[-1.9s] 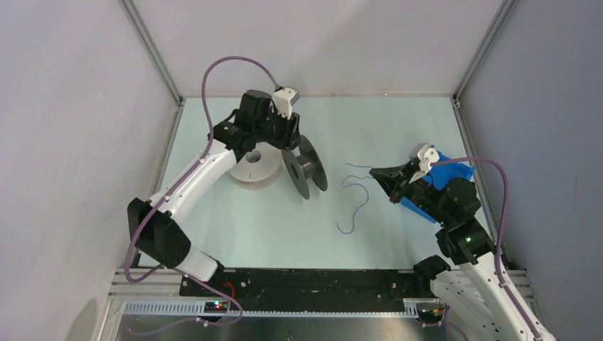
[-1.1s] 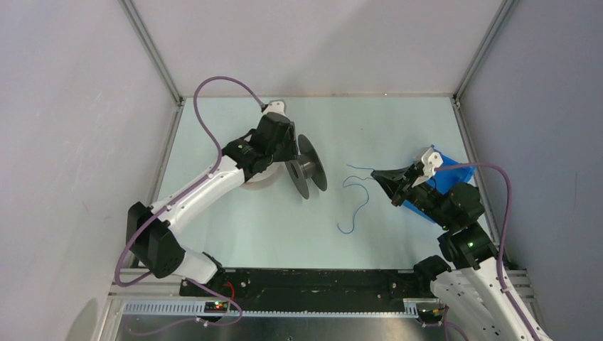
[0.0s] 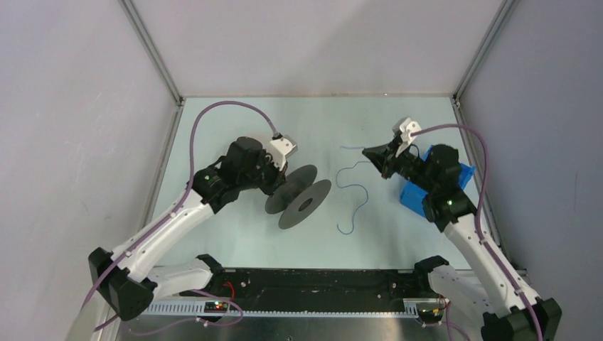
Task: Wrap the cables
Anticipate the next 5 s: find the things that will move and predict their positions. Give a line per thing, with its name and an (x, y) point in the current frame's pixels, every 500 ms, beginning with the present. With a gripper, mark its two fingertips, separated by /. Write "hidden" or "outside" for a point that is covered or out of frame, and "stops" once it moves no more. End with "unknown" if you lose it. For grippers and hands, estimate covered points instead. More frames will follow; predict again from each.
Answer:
dark grey spool: (298, 197) (299, 199) (300, 201) (302, 202) (305, 200) (306, 200) (305, 200) (305, 198) (302, 197) (290, 186) (285, 179)
thin blue cable: (354, 186) (350, 187) (345, 188) (341, 190) (339, 190) (339, 190) (339, 189) (339, 189) (337, 188) (326, 184) (308, 186)
robot's left gripper: (287, 180)/(287, 180) (291, 188)/(291, 188) (284, 177)/(289, 184) (276, 176)/(285, 186) (284, 180)/(294, 191) (291, 177)/(300, 188) (295, 177)/(302, 186) (295, 179)/(300, 185) (296, 182)/(296, 182) (272, 167)/(272, 167) (270, 169)/(270, 169)
robot's right gripper: (364, 150)/(364, 150) (367, 104)/(367, 104) (323, 158)/(323, 158) (307, 177)/(307, 177) (305, 181)/(305, 181) (304, 181)/(304, 181) (304, 178)/(304, 178) (304, 179)/(304, 179) (307, 175)/(307, 169) (325, 170)/(327, 162) (321, 188)/(324, 178)

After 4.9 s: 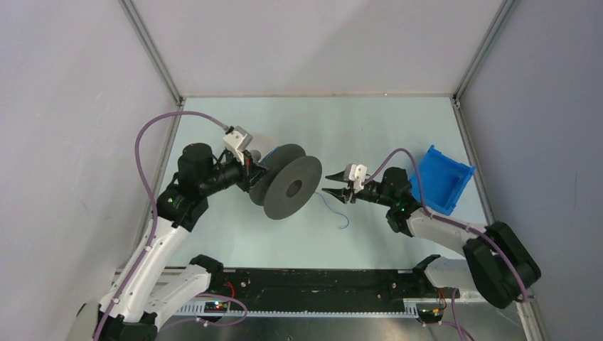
dark grey spool: (285, 181) (283, 168) (287, 161) (285, 162) (286, 160) (288, 158) (289, 159) (288, 170) (277, 168) (264, 162) (246, 136)
thin blue cable: (309, 187) (296, 186) (288, 185) (285, 184) (285, 183) (286, 182) (288, 180) (302, 176) (314, 161) (322, 147) (300, 154)
robot's left gripper: (270, 168)/(270, 168) (262, 157)/(262, 157) (265, 150)/(265, 150) (266, 145)/(266, 145) (264, 143)/(264, 143) (263, 142)/(263, 142) (263, 140)/(263, 140) (266, 151)/(266, 151) (257, 159)/(257, 159) (243, 147)/(243, 147) (220, 126)/(220, 126)
robot's right gripper: (322, 187)/(325, 177) (311, 193)/(314, 183) (292, 197)/(293, 184) (277, 206)/(279, 192) (274, 198)/(277, 185) (271, 199)/(273, 191) (267, 198)/(268, 193) (296, 166)/(296, 166) (338, 139)/(338, 139) (344, 145)/(344, 145) (316, 169)/(316, 169)

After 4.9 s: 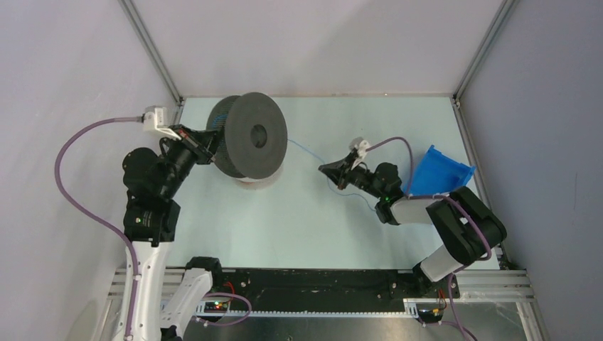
dark grey spool: (247, 136) (239, 143) (247, 155) (258, 169) (273, 184) (283, 189) (287, 186) (291, 176) (288, 165) (283, 154) (278, 146)
thin blue cable: (304, 152) (262, 173) (266, 178) (283, 177) (297, 171) (301, 175) (308, 183) (301, 175) (294, 168) (289, 164) (285, 161)
robot's left gripper: (223, 128)/(223, 128) (214, 134)/(214, 134) (232, 150)/(232, 150) (248, 156)/(248, 156) (268, 171)/(268, 171) (275, 171)/(275, 171) (275, 165)/(275, 165) (275, 156)/(275, 156) (268, 145)/(268, 145) (256, 136)/(256, 136) (253, 132)/(253, 132)
robot's right gripper: (319, 166)/(319, 166) (273, 197)/(273, 197) (265, 194)/(265, 194) (268, 173)/(268, 173) (293, 155)/(293, 155) (308, 166)/(308, 166) (315, 178)/(315, 177) (307, 184)/(307, 183) (299, 189)/(299, 186) (299, 192)/(299, 192) (299, 192)/(299, 192)

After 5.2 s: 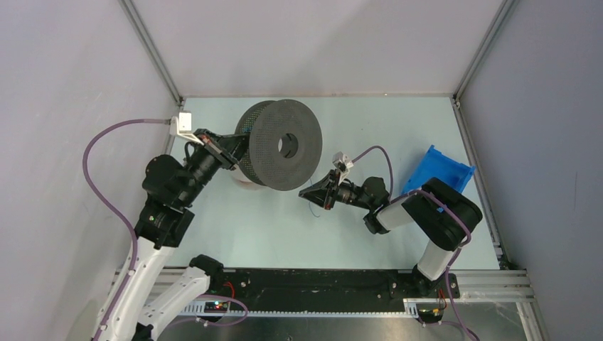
dark grey spool: (278, 145) (270, 138) (270, 149) (267, 158) (263, 164) (263, 168) (265, 175) (272, 183) (274, 186) stops
thin blue cable: (285, 161) (282, 159) (278, 169) (272, 178) (265, 186) (266, 185) (272, 177) (281, 179) (284, 181) stops
robot's left gripper: (253, 132)/(253, 132) (248, 126)/(248, 126) (256, 138)/(256, 138) (251, 143)/(251, 143) (250, 148)/(250, 148) (250, 150)/(250, 150) (262, 156)/(262, 156) (273, 168)/(273, 168) (275, 173)/(275, 173) stops
robot's right gripper: (299, 191)/(299, 191) (292, 197)/(292, 197) (283, 193)/(283, 193) (284, 192)/(284, 192) (280, 206)/(280, 206) (279, 208)/(279, 208) (279, 171)/(279, 171) (290, 169)/(290, 169) (294, 175)/(294, 175) (297, 179)/(297, 179) (300, 179)/(301, 177)

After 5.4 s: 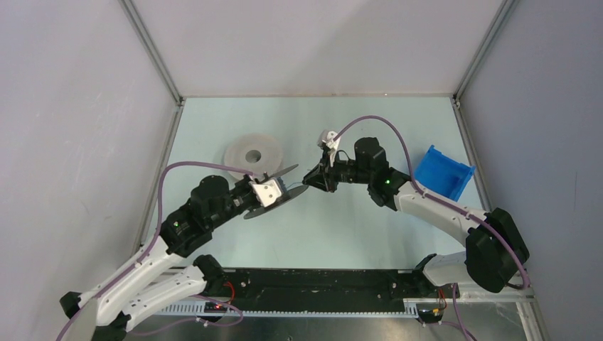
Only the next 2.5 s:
dark grey spool: (275, 192) (278, 195) (283, 196) (288, 193) (291, 186) (292, 182)
thin blue cable: (285, 187) (288, 188) (290, 185) (291, 179) (290, 170) (292, 166)
robot's left gripper: (273, 178)/(273, 178) (274, 180)/(274, 180) (276, 180)/(276, 180) (279, 173)/(279, 173) (279, 165)/(279, 165) (278, 161)/(278, 161)
robot's right gripper: (303, 181)/(303, 179) (304, 187)/(305, 186) (305, 190)/(305, 188) (307, 194)/(307, 193) (307, 195)/(307, 194) (313, 186)/(313, 184)

